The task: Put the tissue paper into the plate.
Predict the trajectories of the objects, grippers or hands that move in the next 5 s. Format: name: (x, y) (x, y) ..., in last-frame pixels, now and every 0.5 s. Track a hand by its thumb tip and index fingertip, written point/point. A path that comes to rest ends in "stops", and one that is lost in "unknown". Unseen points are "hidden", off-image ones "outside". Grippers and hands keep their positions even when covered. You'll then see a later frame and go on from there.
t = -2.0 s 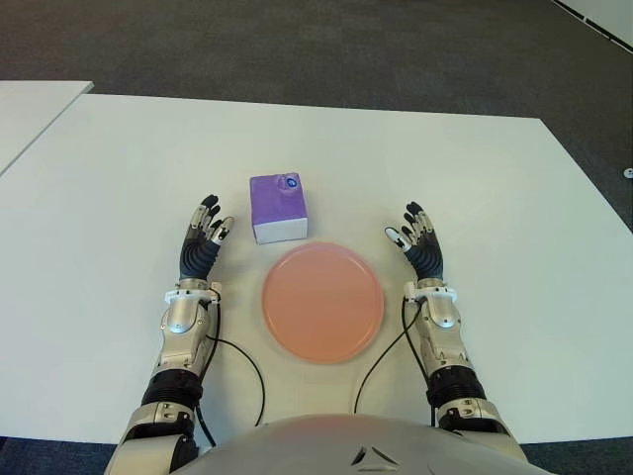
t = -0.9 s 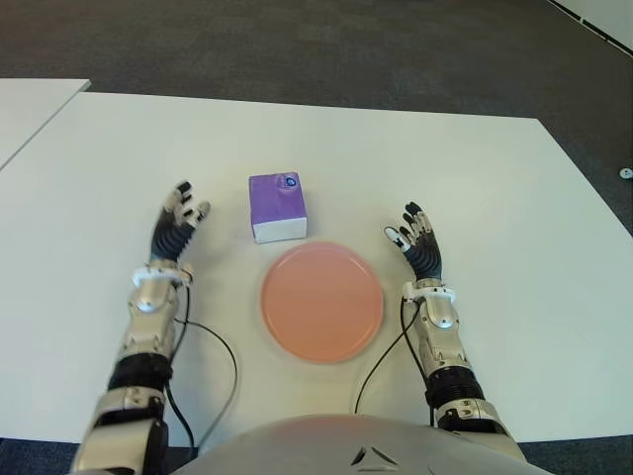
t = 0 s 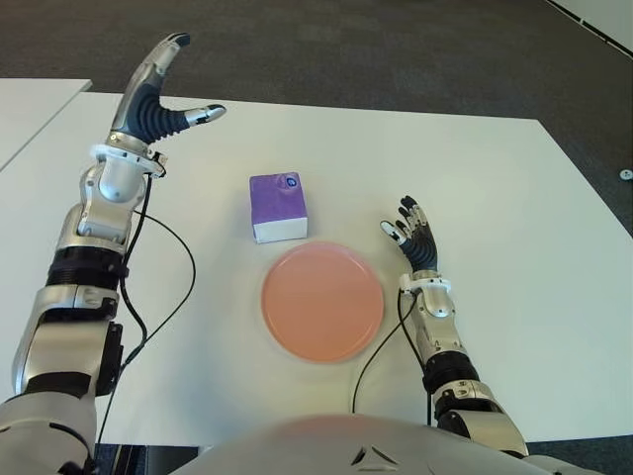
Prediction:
left robot hand: (225, 110)/(188, 38) (253, 126)/(236, 60) (281, 165)/(277, 109) (281, 191)/(281, 144) (279, 198)/(280, 152) (280, 203)/(281, 155) (281, 200)/(285, 151) (282, 201)/(289, 151) (283, 208)/(293, 156) (281, 216)/(290, 165) (279, 224)/(287, 174)

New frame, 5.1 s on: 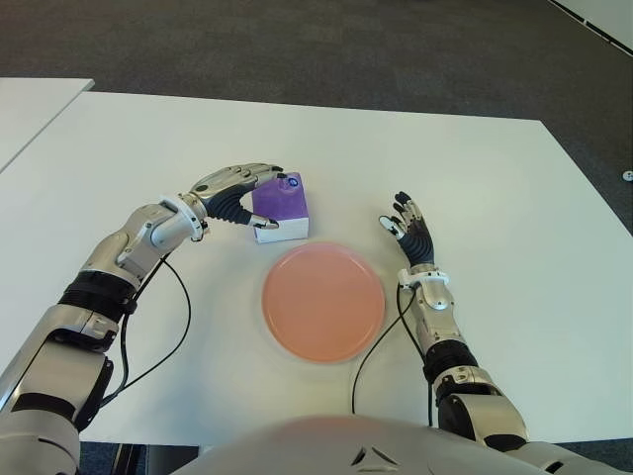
purple tissue pack: (278, 207) (278, 207) (280, 202) (281, 199) (281, 199) (281, 199) (281, 199) (280, 196) (279, 192) stops
left robot hand: (279, 226)/(287, 176) (278, 222)/(288, 171) (278, 216)/(288, 159) (283, 214)/(293, 157) (287, 220)/(298, 162) (288, 223)/(300, 167) (287, 228)/(300, 172) (277, 222)/(286, 170) (270, 218)/(275, 167) stops

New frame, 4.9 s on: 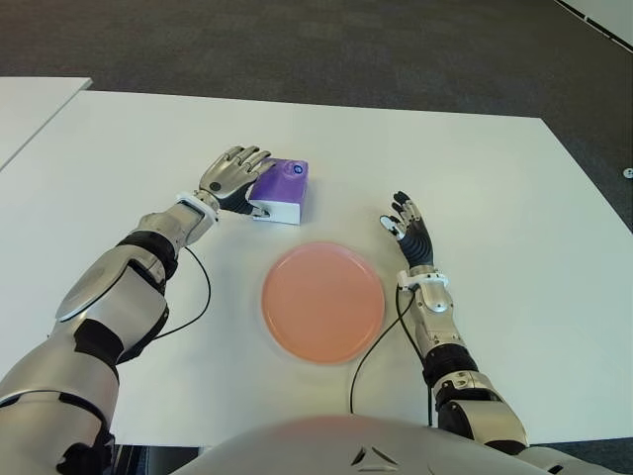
left robot hand: (270, 215)/(275, 163) (276, 216)/(284, 162) (286, 219)/(298, 165) (287, 225)/(300, 172) (286, 231)/(298, 180) (283, 229)/(293, 179) (282, 224)/(290, 176) (282, 222)/(289, 173) (283, 220)/(289, 170) (287, 222)/(289, 174) (288, 223)/(288, 175)
right robot hand: (381, 218)/(395, 195) (381, 218)/(395, 195) (379, 219)/(395, 195) (380, 219)/(394, 195) (380, 219)/(394, 195) (378, 220)/(394, 195) (376, 224)/(392, 196) (374, 230)/(388, 199) (374, 236)/(386, 202) (371, 238)/(386, 204) (372, 241)/(386, 205)

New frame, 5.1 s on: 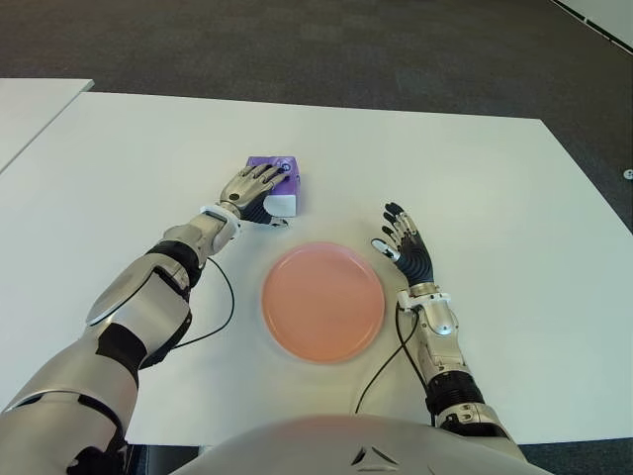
purple tissue pack: (272, 186) (272, 186) (271, 188) (268, 193) (267, 196) (266, 198) (266, 198) (262, 200) (251, 184) (249, 162) (252, 143)
left robot hand: (288, 224)/(288, 175) (288, 224)/(288, 176) (286, 224)/(286, 177) (282, 222)/(283, 178) (280, 220)/(280, 180) (281, 219)/(280, 182) (281, 219)/(279, 183) (280, 219)/(275, 183) (273, 200)/(261, 162) (272, 183)/(255, 138) (278, 174)/(258, 119)

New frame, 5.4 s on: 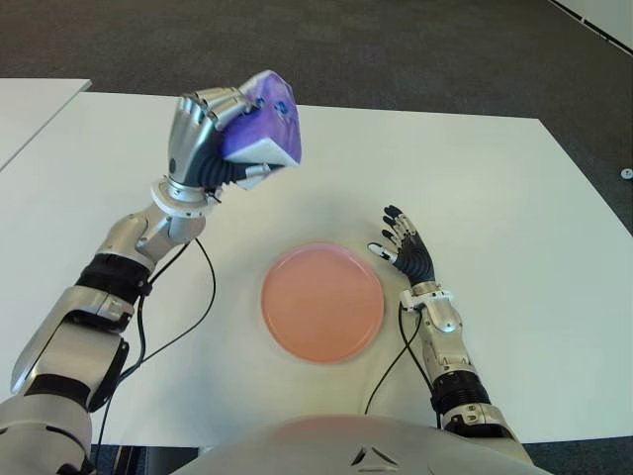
purple tissue pack: (255, 129) (278, 175) (301, 222) (320, 259) (320, 259) (321, 270) (322, 286) (316, 302) (314, 306) stops
left robot hand: (282, 166)/(259, 105) (299, 210)/(288, 153) (316, 254)/(316, 202) (330, 289)/(340, 240) (331, 290)/(341, 240) (329, 301)/(342, 252) (326, 318)/(344, 268) (319, 335)/(344, 285) (317, 341)/(343, 288) (315, 341)/(358, 284) (315, 344)/(365, 280)

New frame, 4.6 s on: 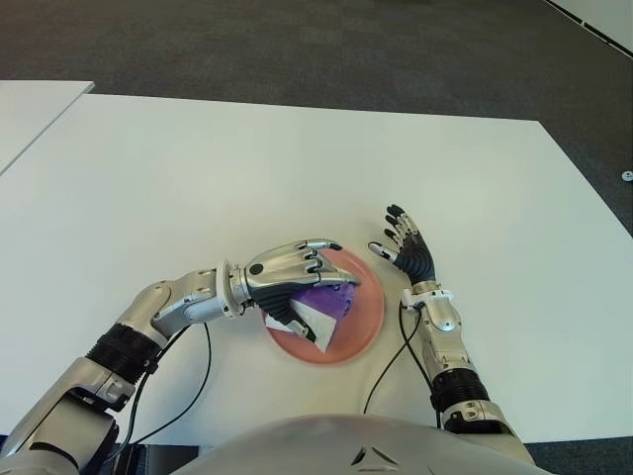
purple tissue pack: (312, 306) (311, 307) (315, 298) (320, 288) (324, 279) stops
left robot hand: (315, 340)/(361, 283) (315, 345)/(366, 279) (320, 334)/(361, 267) (324, 324)/(357, 254) (328, 313)/(352, 241) (312, 266)/(328, 202) (296, 220)/(303, 162) (279, 195)/(277, 144) (261, 202)/(247, 156) (242, 208)/(217, 169) (243, 217)/(215, 180)

